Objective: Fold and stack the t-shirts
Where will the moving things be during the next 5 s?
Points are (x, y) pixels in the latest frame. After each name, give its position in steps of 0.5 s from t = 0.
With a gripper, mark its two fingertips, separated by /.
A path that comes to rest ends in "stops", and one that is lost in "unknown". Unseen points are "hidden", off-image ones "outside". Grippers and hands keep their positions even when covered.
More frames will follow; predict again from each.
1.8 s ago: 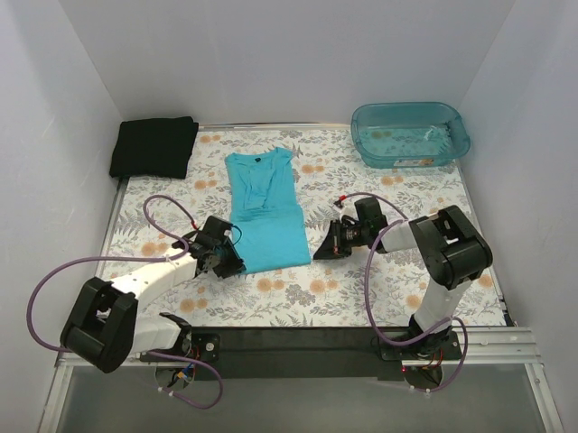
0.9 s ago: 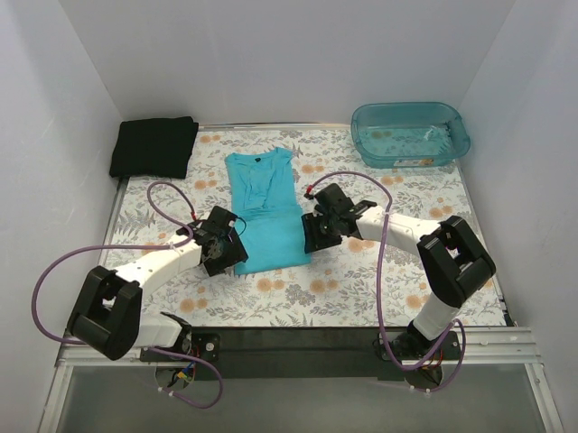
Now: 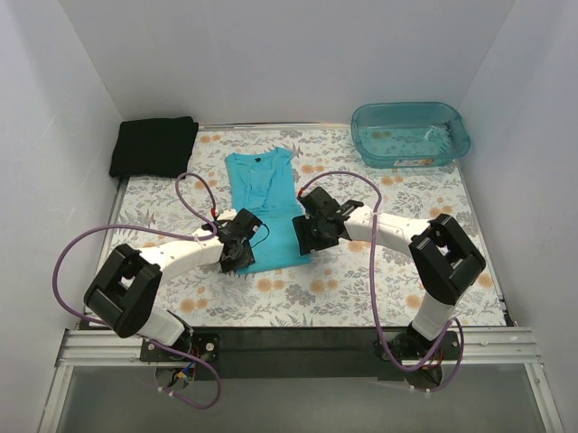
turquoise t-shirt: (267, 212) (267, 212) (267, 212) (267, 212) (271, 230) (277, 253) (280, 268) (275, 251) (273, 246) stops
robot's left gripper: (234, 271)/(247, 267) (243, 268)/(247, 267) (245, 269)/(249, 267) (249, 269)/(252, 267) (248, 273)/(252, 271) (250, 294)/(254, 292) (263, 331)/(268, 330) (252, 281)/(256, 279) (241, 256)/(244, 253) (235, 247)/(239, 244) (232, 244)/(235, 241)
robot's right gripper: (302, 253)/(317, 248) (302, 257)/(315, 253) (304, 259)/(315, 256) (307, 259)/(309, 259) (310, 260)/(311, 260) (322, 279)/(322, 279) (339, 307)/(340, 306) (308, 244)/(309, 243) (296, 220)/(296, 220) (290, 211)/(290, 211) (289, 210)/(290, 210)

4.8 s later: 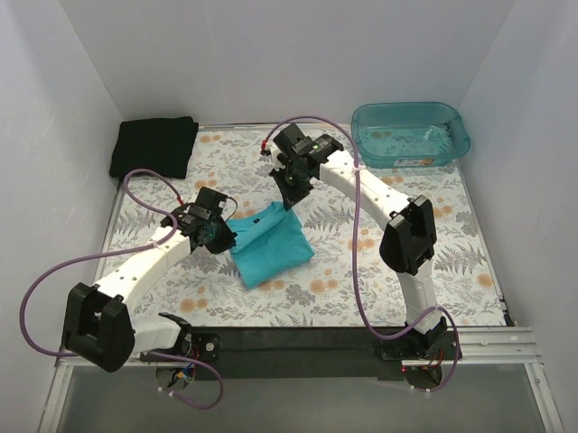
turquoise t-shirt: (269, 244) (269, 244) (268, 243) (267, 243) (266, 242) (266, 242) (267, 240) (274, 232) stops
robot's left gripper: (231, 246)/(234, 243) (231, 241)/(235, 238) (217, 241)/(238, 227) (223, 241)/(235, 236) (230, 224)/(239, 219) (219, 206)/(236, 195) (223, 226)/(235, 215) (226, 208)/(243, 194) (234, 233)/(252, 221) (233, 245)/(253, 233) (234, 246)/(255, 235)
robot's right gripper: (287, 207)/(287, 207) (292, 215)/(293, 214) (290, 210)/(299, 206) (286, 217)/(293, 212) (280, 212)/(286, 209) (269, 196)/(274, 194) (273, 210)/(277, 211) (283, 200)/(288, 201) (295, 216)/(304, 216) (303, 230)/(313, 229) (298, 229)/(307, 228)

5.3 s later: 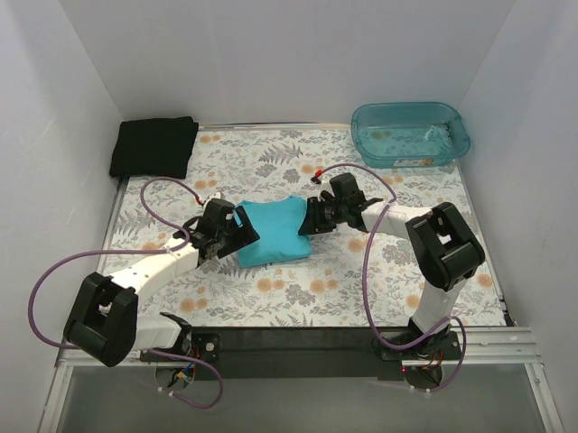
robot's left gripper: (237, 247)/(258, 236) (237, 249)/(257, 238) (235, 248)/(254, 238) (240, 238)/(256, 229) (251, 251)/(257, 248) (243, 256)/(252, 250) (242, 264)/(247, 260) (241, 267)/(246, 263) (244, 247)/(250, 243) (234, 248)/(243, 241) (190, 244)/(211, 226)
robot's right gripper: (298, 233)/(303, 232) (304, 234)/(305, 234) (305, 236)/(307, 236) (303, 222)/(308, 222) (277, 252)/(281, 252) (293, 250)/(296, 250) (260, 248)/(263, 249) (271, 256)/(273, 257) (297, 230)/(300, 231) (309, 233)/(312, 234) (274, 246)/(287, 234)

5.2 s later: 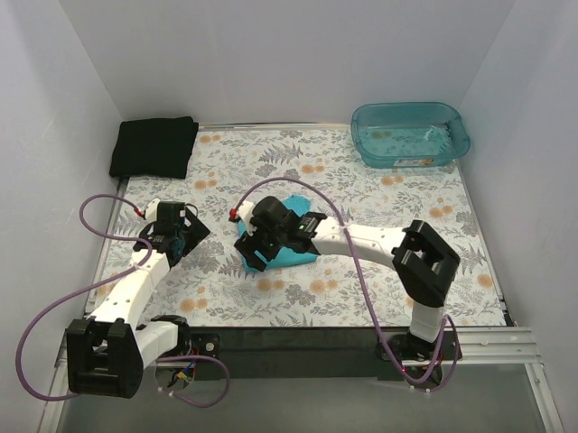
turquoise t-shirt: (276, 234) (276, 234) (281, 227) (281, 226) (280, 227) (277, 227) (267, 218) (238, 181) (213, 164) (187, 148) (166, 134)
robot's left gripper: (182, 252)/(203, 232) (181, 251)/(201, 231) (202, 255)/(221, 231) (229, 250)/(240, 223) (252, 247)/(261, 223) (255, 239)/(258, 233) (247, 214)/(249, 212) (213, 171)/(217, 170) (188, 133)/(192, 133) (159, 125)/(162, 125) (140, 128)/(144, 128)
robot's right gripper: (250, 263)/(261, 245) (248, 272)/(254, 258) (259, 254)/(260, 253) (260, 242)/(260, 241) (258, 243)/(258, 243) (256, 245)/(256, 244) (256, 259)/(274, 236) (295, 277)/(315, 254) (299, 285)/(318, 263) stops

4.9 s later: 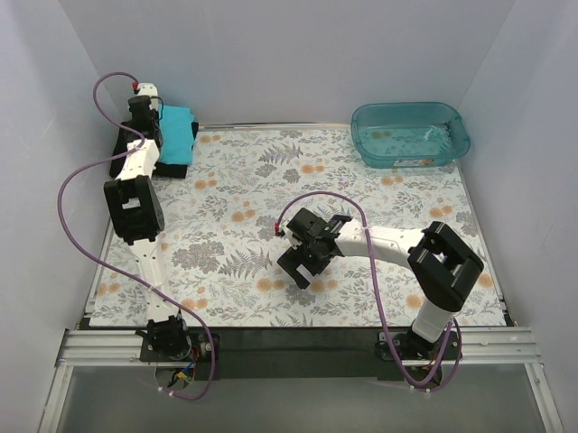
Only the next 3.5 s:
turquoise t-shirt: (167, 134) (163, 133) (158, 134) stops
robot's left gripper: (141, 128)/(145, 128) (135, 125)/(139, 125) (122, 125)/(145, 124) (147, 129)/(175, 122) (203, 165)/(230, 154) (145, 228)/(167, 210) (146, 243)/(163, 223) (152, 238)/(171, 217)
robot's right gripper: (300, 286)/(320, 264) (301, 287)/(321, 265) (302, 286)/(322, 264) (317, 246)/(344, 232) (388, 189)/(423, 194) (428, 197)/(468, 207) (432, 214)/(472, 224) (431, 215)/(471, 224)

